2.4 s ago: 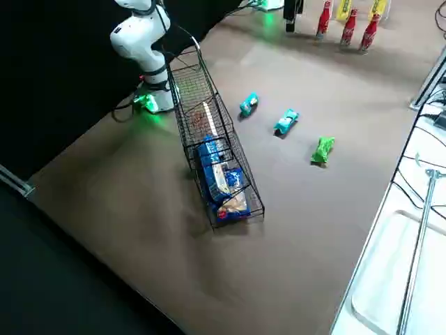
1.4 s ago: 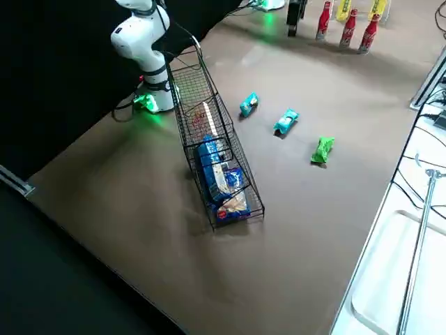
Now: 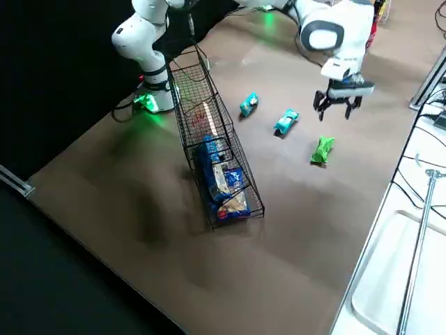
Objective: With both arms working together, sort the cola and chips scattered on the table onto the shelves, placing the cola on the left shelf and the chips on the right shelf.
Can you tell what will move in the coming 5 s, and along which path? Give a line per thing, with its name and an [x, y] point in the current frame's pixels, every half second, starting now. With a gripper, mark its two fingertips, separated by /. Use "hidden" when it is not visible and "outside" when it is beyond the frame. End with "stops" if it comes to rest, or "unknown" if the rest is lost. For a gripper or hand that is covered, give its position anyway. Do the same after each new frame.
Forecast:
green chip bag: [323, 150] [323, 150] [323, 150] [325, 145] [328, 140] [328, 134] [289, 108] [254, 100] [221, 112] [206, 124] [202, 132]
robot's left gripper: [374, 19]/[377, 13] [374, 19]/[377, 15] [373, 19]/[376, 16] [374, 19]/[375, 16] outside outside outside outside outside outside outside
robot's right gripper: [322, 117]/[347, 114] [315, 137]/[336, 138] [313, 144]/[332, 145] [312, 146]/[330, 148] [318, 148]/[322, 149] [329, 132]/[332, 132] [296, 100]/[299, 100] [240, 101]/[244, 101] [213, 110]/[217, 111] [207, 116]/[213, 117] [207, 114]/[217, 115]

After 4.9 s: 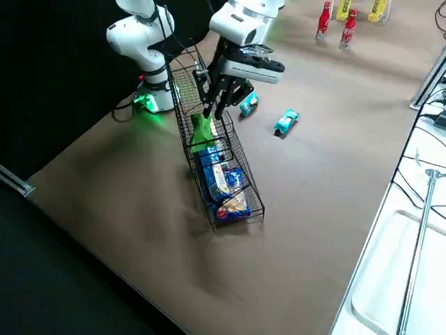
teal chip bag: [286, 121] [286, 121] [286, 121] [286, 121] [286, 121] [286, 122] [286, 122] [288, 121] [290, 118] [292, 96] [262, 73]
robot's left gripper: outside outside outside outside outside [356, 3]/outside [357, 14]/[365, 7] [358, 16]/[363, 10] [353, 19]/[357, 14] stops
robot's right gripper: [206, 115]/[216, 116] [243, 84]/[253, 84] [273, 63]/[288, 65] [282, 90]/[297, 93] [289, 108]/[303, 112] [287, 111]/[300, 116] [281, 119]/[293, 124] [284, 120]/[290, 123] [293, 121]/[294, 121] [296, 97]/[297, 97] [263, 69]/[264, 70]

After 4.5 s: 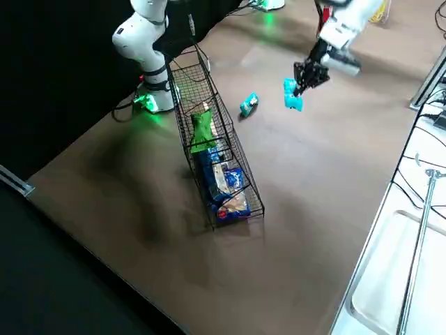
teal chip bag: [293, 94] [260, 72] [227, 69] [203, 82] [195, 93] [197, 93] [199, 94] stops
red cola bottle: hidden [348, 30] [359, 13] hidden hidden hidden hidden hidden hidden hidden hidden
robot's left gripper: [352, 19]/[355, 14] [353, 18]/[355, 15] [362, 7]/[364, 4] outside outside outside outside outside outside outside outside
robot's right gripper: [295, 95]/[297, 95] [261, 68]/[262, 68] [233, 64]/[234, 65] [209, 82]/[210, 82] [204, 83]/[211, 86] [231, 75]/[237, 75] [256, 74]/[264, 71] [260, 82]/[272, 84] [252, 97]/[263, 102] [249, 96]/[259, 102] [246, 101]/[253, 107]

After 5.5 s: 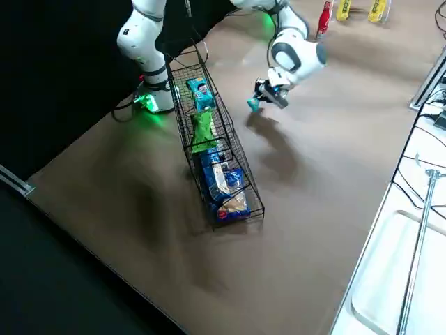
teal chip bag: [256, 100] [271, 77] [252, 71] [225, 70] [199, 68] [197, 70] [196, 71] [195, 71] [193, 69] stops
robot's left gripper: outside outside outside [318, 6]/[326, 0] [319, 6]/[324, 3] [321, 7]/[325, 3] stops
robot's right gripper: [256, 98]/[258, 100] [270, 76]/[273, 78] [247, 44]/[252, 45] [215, 45]/[221, 45] [194, 58]/[199, 59] [194, 59]/[199, 59] [193, 62]/[197, 63] [190, 63]/[202, 63] [195, 55]/[209, 55] [231, 27]/[244, 26] [261, 29]/[271, 23]

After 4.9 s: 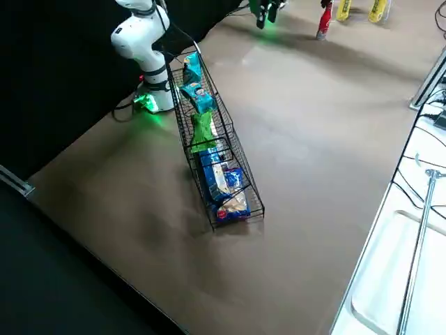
robot's left gripper: [323, 7]/[324, 6] [322, 8]/[323, 7] [320, 8]/[322, 7] [319, 9]/[323, 6] [320, 10]/[324, 7] [322, 11]/[327, 8] [323, 11]/[327, 8] [324, 11]/[327, 8] outside outside outside
robot's right gripper: [259, 27]/[270, 21] [263, 41]/[274, 30] [269, 37]/[284, 20] [269, 39]/[283, 22] [258, 33]/[271, 17] stops

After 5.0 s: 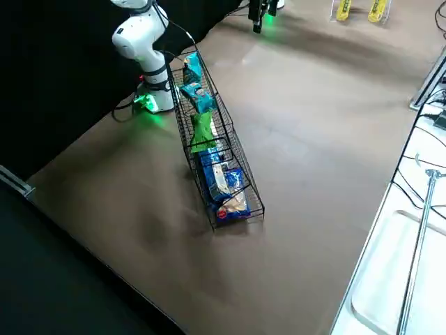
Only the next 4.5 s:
robot's right gripper: [257, 33]/[271, 17] [256, 33]/[270, 17] [250, 37]/[265, 21] [243, 42]/[260, 26] [244, 41]/[261, 25] [243, 41]/[260, 25] [243, 41]/[260, 25] [243, 40]/[261, 24] [242, 36]/[259, 20] [242, 30]/[260, 14]

